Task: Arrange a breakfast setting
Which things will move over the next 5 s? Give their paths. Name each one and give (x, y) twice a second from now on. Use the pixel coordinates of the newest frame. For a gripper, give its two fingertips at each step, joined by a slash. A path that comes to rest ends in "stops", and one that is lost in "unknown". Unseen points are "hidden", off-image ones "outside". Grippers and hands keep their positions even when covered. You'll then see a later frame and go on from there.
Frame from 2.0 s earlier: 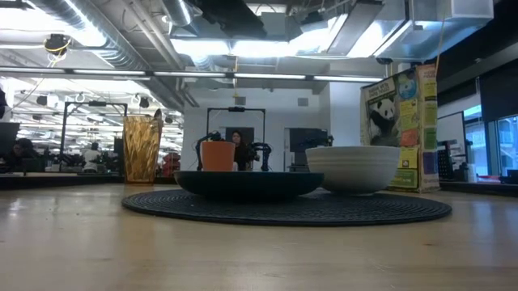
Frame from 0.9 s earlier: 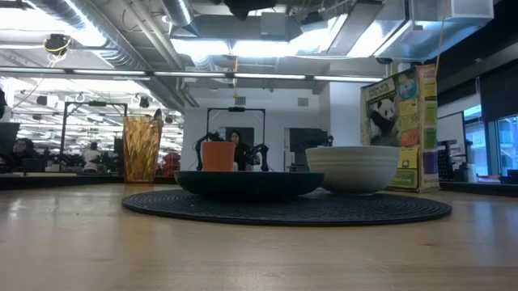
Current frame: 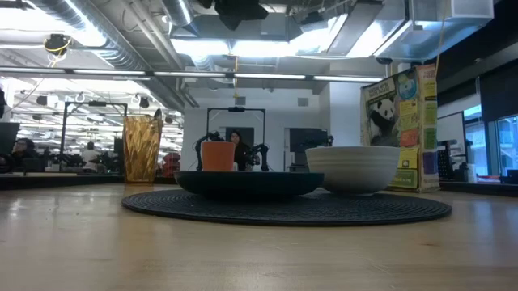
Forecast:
red apple: hidden hidden hidden hidden (485, 44) (364, 67) (323, 66) (304, 65) (300, 90) (295, 114) (295, 141)
robot's left gripper: (266, 14)/(259, 1) (266, 14)/(259, 1) (266, 20)/(260, 9) (267, 20)/(260, 6) (290, 16)/outside (309, 34)/(318, 1) (311, 59)/(323, 46) (313, 57)/(326, 42) (315, 57)/(324, 44) (306, 76)/(313, 60) (310, 131)/(315, 124)
robot's right gripper: outside outside outside outside (493, 5)/(493, 5) (367, 47)/(367, 47) (322, 38)/(322, 38) (308, 30)/(308, 30) (308, 30)/(308, 31) (304, 15)/(313, 30) (305, 11)/(314, 27)

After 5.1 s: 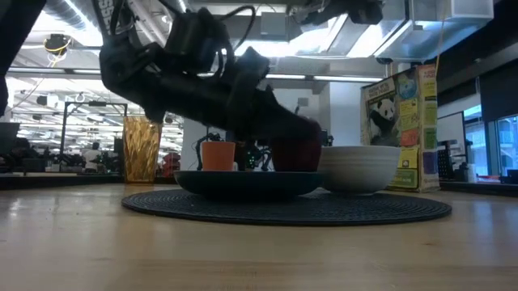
red apple: (296, 146) (290, 155) stops
small orange cup: (218, 162) (218, 162) (218, 162) (218, 162) (218, 162) (218, 162) (222, 160) (241, 151) (260, 141) (272, 139) (272, 148)
robot's left gripper: (309, 138)/(315, 132) (303, 151)/(311, 146) (298, 126)/(309, 109) (237, 102)/(253, 94) (229, 130)/(239, 127) (227, 146)/(233, 145) (228, 152)/(228, 152) (233, 134)/(233, 134) (265, 99)/(265, 99) (269, 140)/(269, 140) (274, 139)/(273, 139)
robot's right gripper: (305, 8)/(315, 25) (307, 5)/(316, 22) (305, 8)/(315, 24) (303, 11)/(312, 26) (301, 10)/(310, 25) (301, 11)/(311, 26) (302, 11)/(311, 26) (305, 5)/(314, 19) outside/(318, 9) outside/(316, 6) outside/(317, 6)

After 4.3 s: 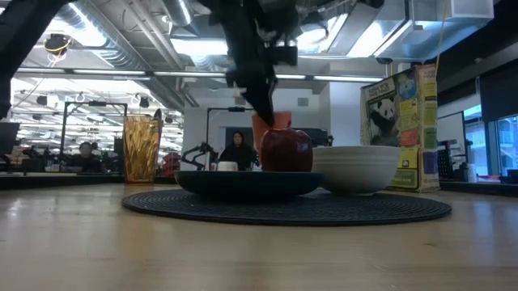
small orange cup: (272, 136) (272, 144) (272, 153) (272, 158) stops
tall amber tumbler: (142, 149) (142, 149) (142, 149) (142, 149) (142, 149) (142, 149) (142, 149) (142, 149) (142, 149) (152, 141) (168, 127)
spoon with wooden handle: (146, 143) (146, 143) (146, 143) (146, 143) (146, 143) (146, 143) (146, 143) (146, 143) (146, 143) (156, 135) (172, 121)
robot's left gripper: (272, 125)/(272, 125) (273, 139)/(272, 139) (274, 139)/(273, 139) (271, 140)/(269, 140) (277, 108)/(277, 108) (238, 99)/(240, 96) (195, 66)/(198, 63) (150, 98)/(153, 96) (146, 128)/(151, 128) (151, 129)/(152, 129) (178, 99)/(178, 99)

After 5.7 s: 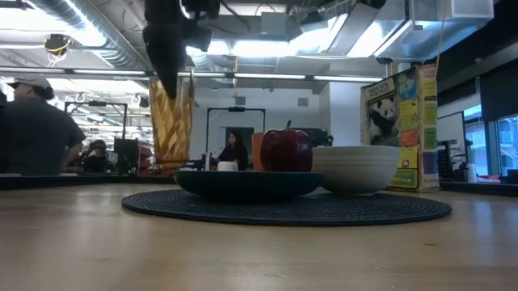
tall amber tumbler: (172, 121) (156, 146) (156, 146) (156, 146) (156, 146) (156, 147) (153, 148) (182, 156) (214, 166) stops
spoon with wooden handle: (177, 114) (163, 139) (163, 139) (163, 139) (163, 139) (162, 140) (170, 108) (177, 79) (190, 48) (231, 5) (236, 8)
robot's left gripper: (173, 98)/(173, 98) (163, 121)/(163, 121) (182, 88)/(182, 87) (184, 93)/(179, 92) (181, 104)/(176, 104) (179, 103)/(179, 103) (180, 68)/(180, 68) (194, 16)/(194, 16) (187, 16)/(187, 16) outside outside
robot's right gripper: outside/(316, 6) outside/(316, 6) outside/(316, 6) outside/(316, 6) outside/(316, 7) outside/(316, 8) outside/(316, 7) outside outside outside/(238, 8) outside/(232, 1)

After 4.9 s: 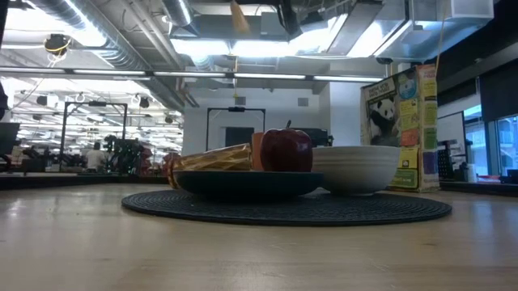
spoon with wooden handle: (235, 6) (240, 15) (235, 5) (221, 13) (194, 70) (174, 116) (164, 145) (164, 153) (155, 164) (148, 174) (146, 177)
robot's left gripper: outside (217, 3)/outside outside outside (216, 34)/(216, 33) (184, 112)/(184, 112) (176, 139)/(176, 139) (178, 142)/(178, 142) (177, 152)/(178, 151) (174, 172)/(176, 171) (173, 173)/(177, 170)
robot's right gripper: outside/(231, 1) (241, 12)/(241, 12) outside outside outside outside/(256, 16) outside/(256, 17) outside/(256, 17) (250, 2)/(258, 21) (253, 7)/(262, 26) (254, 9)/(263, 27)

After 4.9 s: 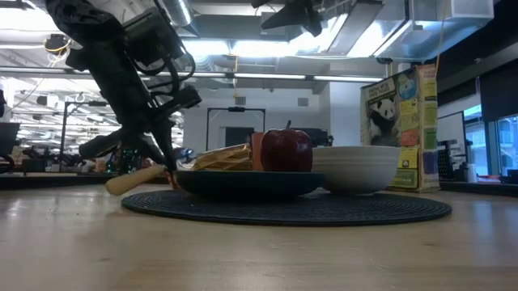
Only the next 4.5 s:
tall amber tumbler: (213, 168) (213, 168) (213, 168) (213, 168) (213, 168) (212, 168) (207, 169) (201, 170) (209, 170) (214, 166)
spoon with wooden handle: (149, 173) (132, 192) stops
robot's left gripper: (174, 172)/(176, 171) (171, 163)/(188, 151) (203, 82)/(210, 68) (216, 94)/(221, 87) (194, 145)/(201, 142) (196, 147)/(204, 144) (200, 146)/(207, 142) (196, 144)/(204, 141) (197, 157)/(206, 156) (205, 154)/(213, 152)
robot's right gripper: (254, 9)/(263, 28) (256, 10)/(264, 29) (260, 39)/(270, 54) (268, 98)/(279, 109) (251, 124)/(262, 136) (241, 137)/(253, 151) (234, 135)/(245, 149) (228, 139)/(239, 153) (229, 140)/(239, 154) (233, 144)/(234, 145)

